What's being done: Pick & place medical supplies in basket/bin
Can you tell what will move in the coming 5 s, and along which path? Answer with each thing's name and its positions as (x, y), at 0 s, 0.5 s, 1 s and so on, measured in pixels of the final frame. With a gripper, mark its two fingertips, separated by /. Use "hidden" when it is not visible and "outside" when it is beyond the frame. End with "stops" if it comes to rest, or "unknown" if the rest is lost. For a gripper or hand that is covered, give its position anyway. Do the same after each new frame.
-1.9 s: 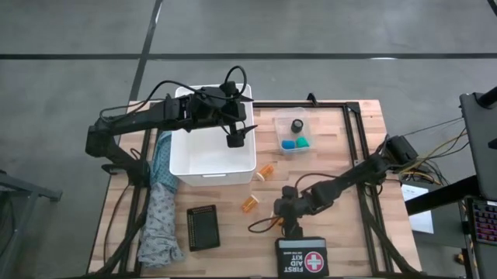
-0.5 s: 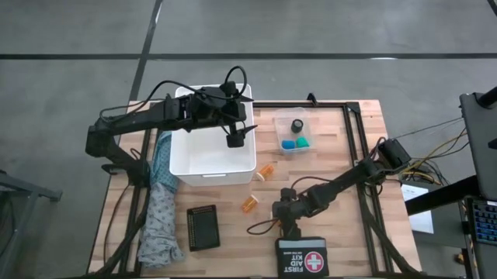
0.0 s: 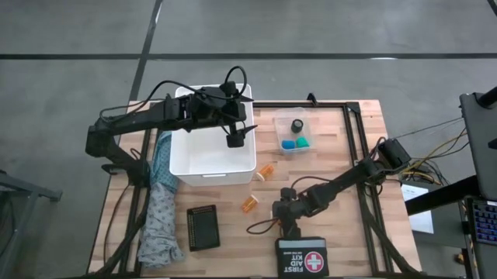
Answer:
orange pill bottle with white cap: (279, 219) (279, 219) (279, 219) (278, 219) (278, 218) (280, 217) (280, 202) (278, 190) (265, 193) (243, 204) (226, 215)
robot's right gripper: (279, 224)/(279, 214) (279, 224)/(278, 214) (279, 224)/(278, 214) (279, 223)/(278, 215) (277, 224)/(276, 215) (280, 221)/(278, 212) (281, 205)/(280, 195) (277, 196)/(276, 185) (264, 200)/(263, 189) (241, 211)/(241, 200) (220, 223)/(220, 212)

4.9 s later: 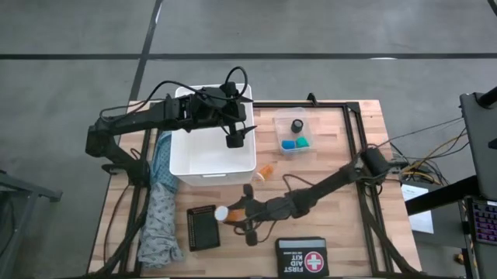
orange pill bottle with white cap: (228, 214) (221, 218) (215, 223) (208, 227) stops
robot's right gripper: (224, 221)/(224, 210) (210, 227)/(210, 216) (205, 230)/(206, 219) (206, 233)/(206, 223) stops

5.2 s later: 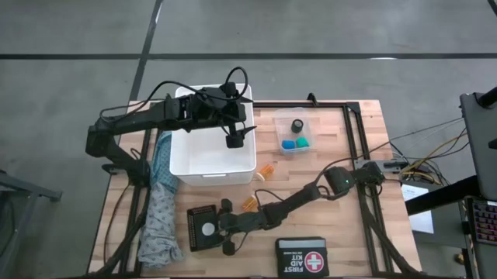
robot's right gripper: (204, 235)/(205, 221) (203, 235)/(203, 221) (203, 234)/(203, 220) (214, 232)/(214, 217) (227, 226)/(227, 213) (246, 215)/(246, 204) (264, 206)/(264, 200) (285, 188)/(285, 184) (289, 185)/(288, 179) (280, 185)/(278, 174) (272, 178)/(269, 168)

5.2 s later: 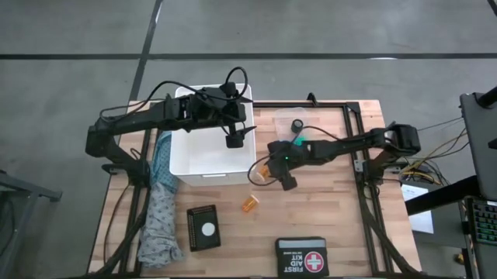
orange pill bottle with white cap: (265, 172) (265, 172) (265, 172) (265, 172) (265, 173) (269, 174) (274, 176) (275, 187) (262, 201) (250, 216) (239, 225)
robot's right gripper: (268, 176)/(265, 166) (265, 177)/(261, 167) (266, 179)/(262, 169) (264, 180)/(260, 171) (263, 180)/(261, 172) (263, 177)/(260, 169) (269, 182)/(267, 173) (273, 193)/(270, 183) (255, 211)/(254, 200) (243, 222)/(243, 212) (235, 233)/(234, 223)

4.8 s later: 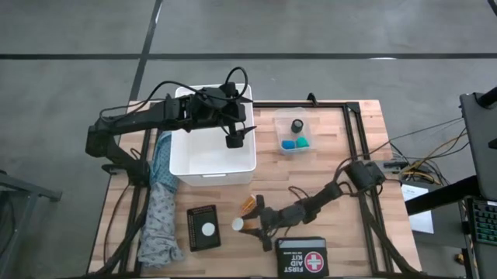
orange pill bottle with white cap: (242, 225) (235, 226) (232, 227) (233, 226) (237, 224) stops
robot's right gripper: (239, 230)/(238, 220) (231, 234)/(230, 223) (226, 233)/(226, 222) (229, 230)/(228, 220) (233, 228)/(232, 219) (234, 229)/(233, 219) (234, 230)/(234, 220) (234, 230)/(234, 221) (234, 232)/(234, 220) (233, 232)/(232, 219) (242, 223)/(242, 212)

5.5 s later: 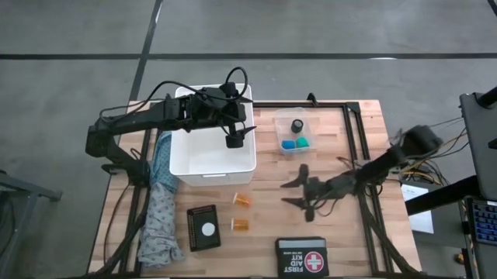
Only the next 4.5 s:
robot's left gripper: (252, 102)/(255, 126) (252, 102)/(255, 126) (252, 102)/(255, 126) (252, 102)/(255, 126) (252, 102)/(255, 126) (251, 104)/(255, 128) (225, 141)/(224, 168) (231, 173)/(234, 200) (230, 194)/(232, 221) (232, 226)/(230, 249)
robot's right gripper: (279, 199)/(279, 188) (302, 189)/(300, 179) (311, 185)/(310, 175) (314, 181)/(313, 170) stops

